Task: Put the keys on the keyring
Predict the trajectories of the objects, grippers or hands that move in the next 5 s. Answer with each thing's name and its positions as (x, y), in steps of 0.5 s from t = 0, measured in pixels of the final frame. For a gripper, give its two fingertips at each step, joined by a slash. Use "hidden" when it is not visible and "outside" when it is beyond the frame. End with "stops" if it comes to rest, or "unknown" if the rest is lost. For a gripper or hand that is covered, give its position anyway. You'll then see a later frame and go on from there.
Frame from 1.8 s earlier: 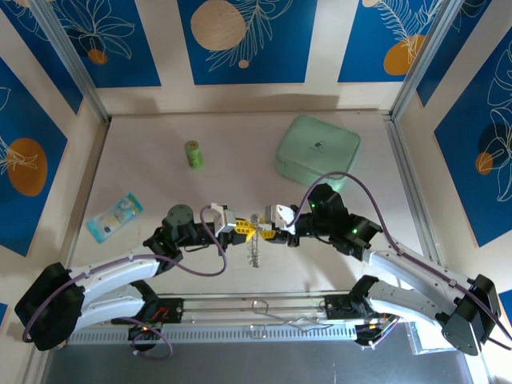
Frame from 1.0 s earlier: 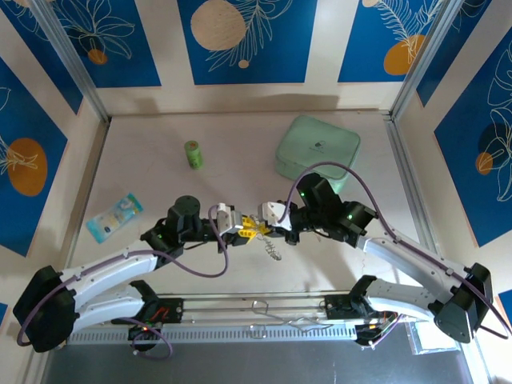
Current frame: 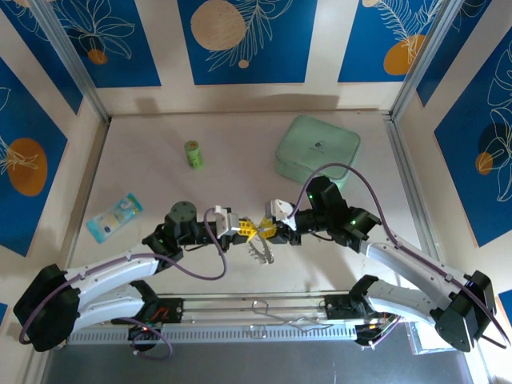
robot's right gripper: (261, 234)/(261, 226) (259, 230)/(259, 229) (257, 233)/(257, 231) (265, 238)/(266, 227) (264, 241)/(264, 230) (261, 242)/(261, 227) (265, 238)/(265, 238) (264, 238)/(264, 233) (266, 234)/(267, 225) (261, 232)/(261, 229) (262, 230)/(262, 230)

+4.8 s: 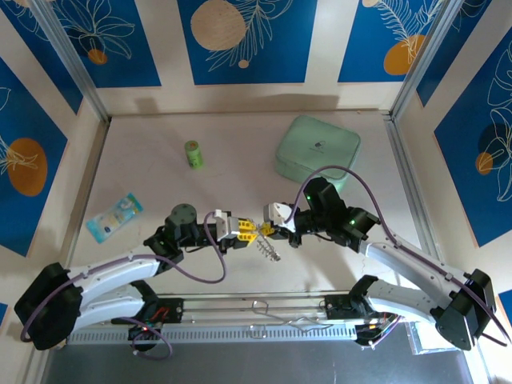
metal disc with keyrings: (263, 241) (258, 246) (258, 242) (258, 246) (260, 246) (259, 246) (255, 249) (254, 245) stops
robot's right gripper: (262, 230)/(262, 230) (260, 234)/(260, 233) (268, 233)/(269, 220) (261, 239)/(261, 228) (261, 236)/(261, 233) (261, 237)/(261, 236) (258, 238)/(258, 237) (262, 238)/(263, 227) (262, 238)/(262, 231) (263, 234)/(263, 234) (263, 240)/(263, 235)

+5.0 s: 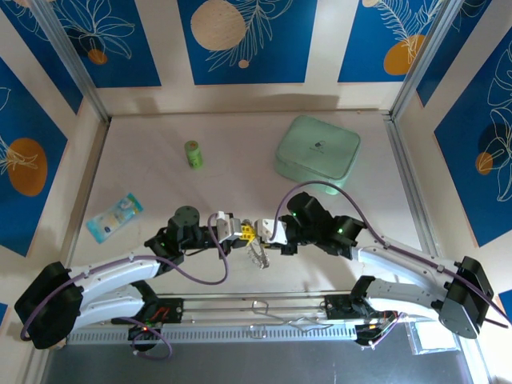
robot's right gripper: (263, 240)/(263, 235) (268, 232)/(269, 223) (263, 235)/(263, 226) (261, 233)/(261, 232) (262, 233)/(262, 232) (267, 238)/(268, 227) (263, 235)/(264, 223) (264, 233)/(264, 233) (263, 235)/(264, 231) stops

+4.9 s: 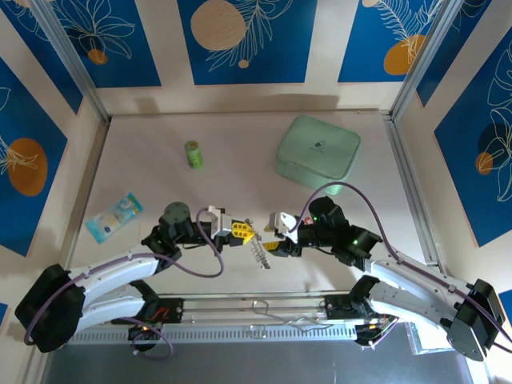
metal disc with keyrings: (257, 245) (259, 247) (256, 246) (254, 242) (253, 240) (252, 238) (243, 241) (233, 243) (240, 248) stops
key with blue tag: (258, 237) (260, 238) (262, 233) (262, 229) (260, 228) (257, 227) hidden hidden (271, 236) stops
robot's left gripper: (253, 232)/(253, 233) (253, 234)/(253, 234) (253, 231)/(253, 232) (251, 228)/(251, 229) (244, 216)/(248, 231) (182, 184)/(202, 193) (153, 188)/(176, 190) (156, 190)/(178, 193) (165, 192)/(186, 196) (183, 185)/(207, 193) (194, 187)/(215, 191)
robot's right gripper: (264, 243)/(266, 229) (259, 240)/(261, 228) (260, 234)/(260, 233) (264, 230)/(264, 230) (265, 225)/(265, 224) (254, 227)/(254, 227) (211, 233)/(211, 233) (253, 231)/(253, 231) (278, 235)/(278, 226) (278, 213)/(284, 201) (273, 222)/(281, 216)

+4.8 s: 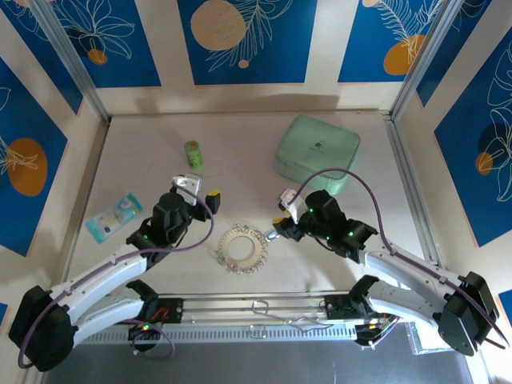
metal disc with keyrings: (242, 249) (242, 249) (242, 249) (242, 249) (244, 245) (248, 237) (250, 234) (249, 234) (250, 237) (259, 248) (267, 259)
robot's left gripper: (191, 184)/(214, 190) (193, 199)/(213, 201) (187, 218)/(206, 216) (186, 223)/(204, 221) (185, 223)/(204, 221) (184, 224)/(204, 222) (192, 227)/(209, 226) (182, 226)/(199, 220) (171, 227)/(188, 220) stops
robot's right gripper: (276, 220)/(284, 211) (265, 230)/(273, 226) (247, 232)/(255, 228) (245, 232)/(253, 226) (249, 225)/(253, 222) (262, 214)/(268, 210) (250, 230)/(258, 225) (237, 250)/(244, 243) (234, 253)/(240, 245) (240, 250)/(246, 243) (248, 247)/(249, 246)

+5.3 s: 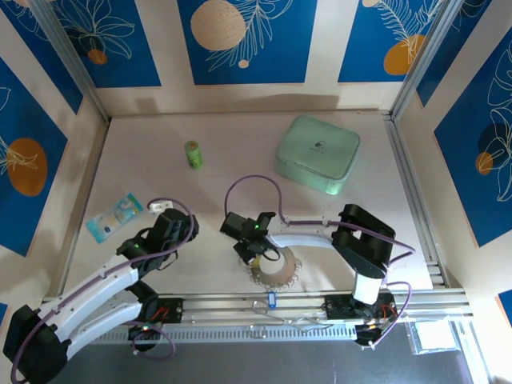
metal disc with keyrings: (273, 266) (264, 255) (255, 244) (254, 246) stops
key with blue tag: (272, 298) (267, 286) (261, 273) (261, 274) stops
robot's left gripper: (172, 226)/(190, 220) (175, 222)/(193, 217) (171, 219)/(190, 214) (170, 215)/(189, 211) (169, 215)/(188, 211) (169, 215)/(188, 211) (169, 215)/(187, 211) (169, 215)/(187, 211) (169, 215)/(187, 211) (169, 215)/(187, 211) (171, 211)/(190, 210)
robot's right gripper: (251, 248)/(251, 248) (249, 243)/(250, 243) (237, 220)/(238, 220) (237, 227)/(237, 227) (236, 228)/(238, 227) (236, 229)/(240, 226) (238, 231)/(242, 228) (239, 232)/(242, 230) (241, 233)/(241, 233) (240, 232)/(240, 232) (239, 227)/(239, 227)

